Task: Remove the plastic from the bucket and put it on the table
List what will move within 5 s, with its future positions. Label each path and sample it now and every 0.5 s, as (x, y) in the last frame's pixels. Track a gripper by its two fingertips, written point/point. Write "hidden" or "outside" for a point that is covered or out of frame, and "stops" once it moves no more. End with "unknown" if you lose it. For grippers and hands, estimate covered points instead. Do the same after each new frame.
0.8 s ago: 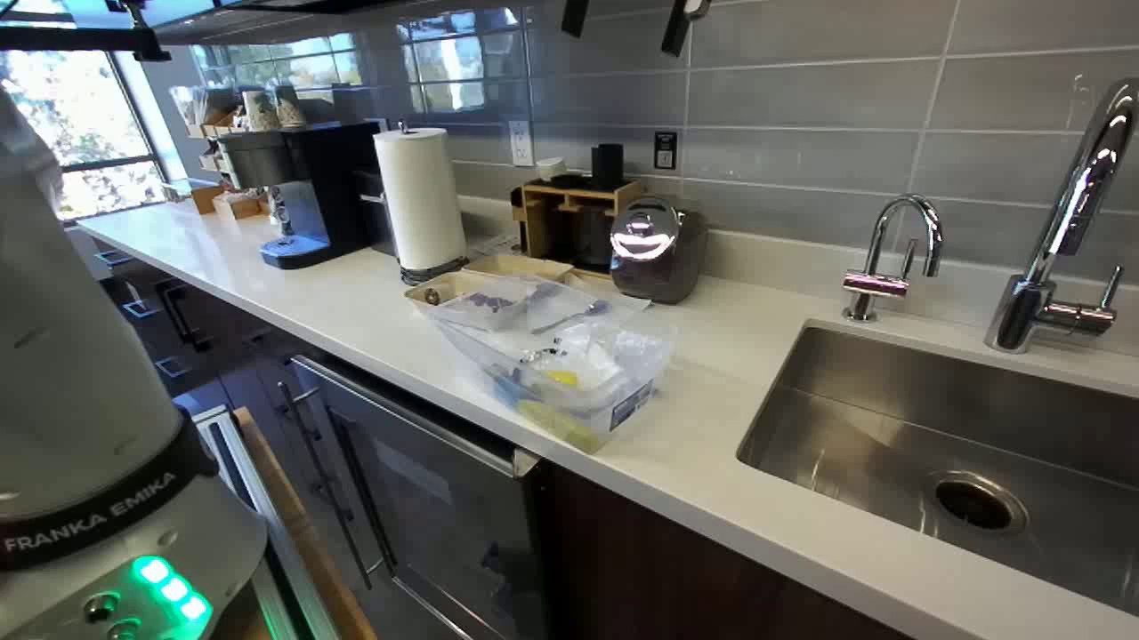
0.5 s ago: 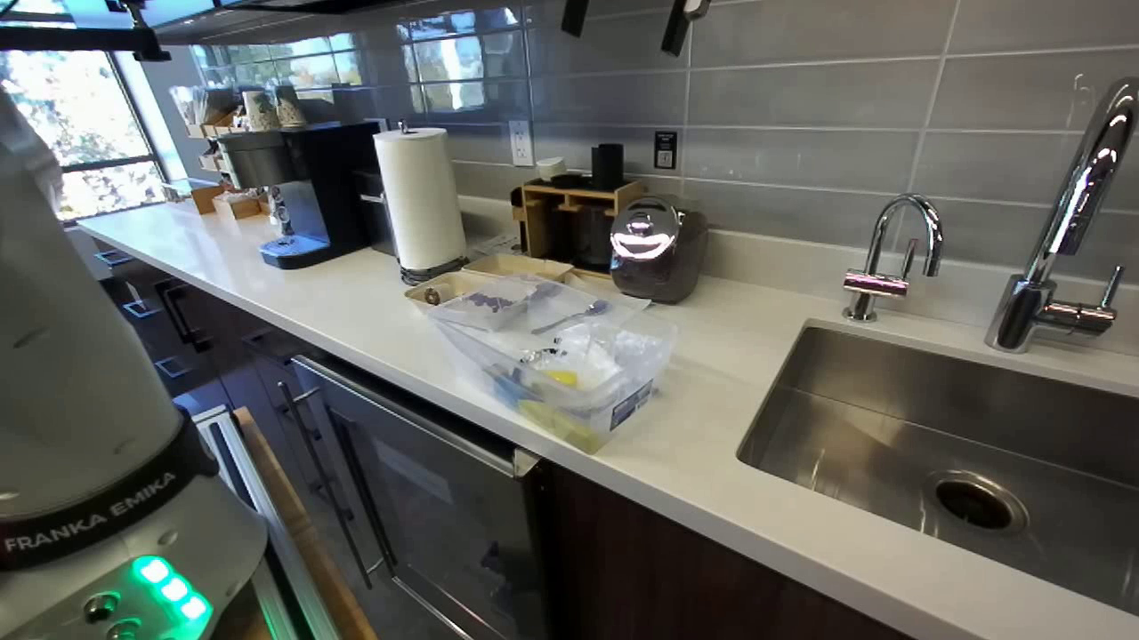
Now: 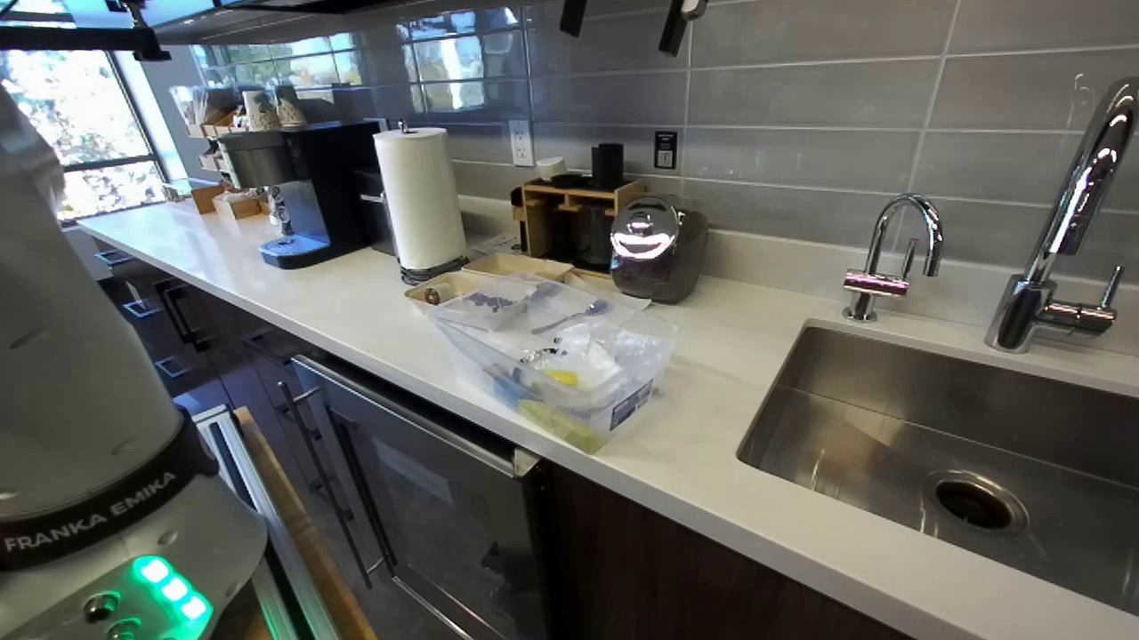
gripper: (666, 53)/(573, 36) (615, 110)/(543, 86) (590, 191)/(535, 170) (564, 247)/(523, 232) (545, 292)/(510, 273) (548, 295)/(513, 277) (564, 318)/(532, 295) (577, 335)/(549, 310) (591, 345)/(563, 322) (588, 353)/(566, 335) (584, 343)/(577, 338)

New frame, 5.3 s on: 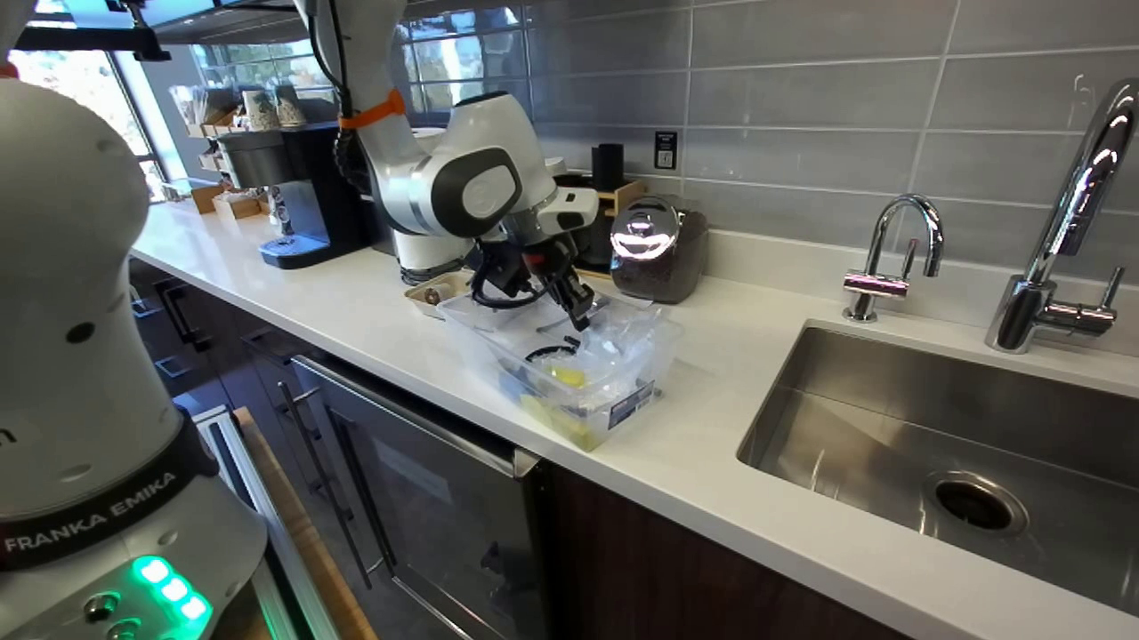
clear plastic bag: (602, 345) (622, 305) (647, 254) (660, 210) (678, 241) (689, 276) (696, 300) (703, 324) stops
gripper: (581, 325)/(581, 325) (591, 278)/(590, 278) (621, 214)/(620, 214) (604, 189)/(604, 189) (652, 228)/(651, 228) (654, 281)/(653, 281) (649, 297)/(638, 302) (648, 265)/(608, 278) (618, 227)/(566, 223) (582, 211)/(527, 195) (566, 143)/(509, 127)

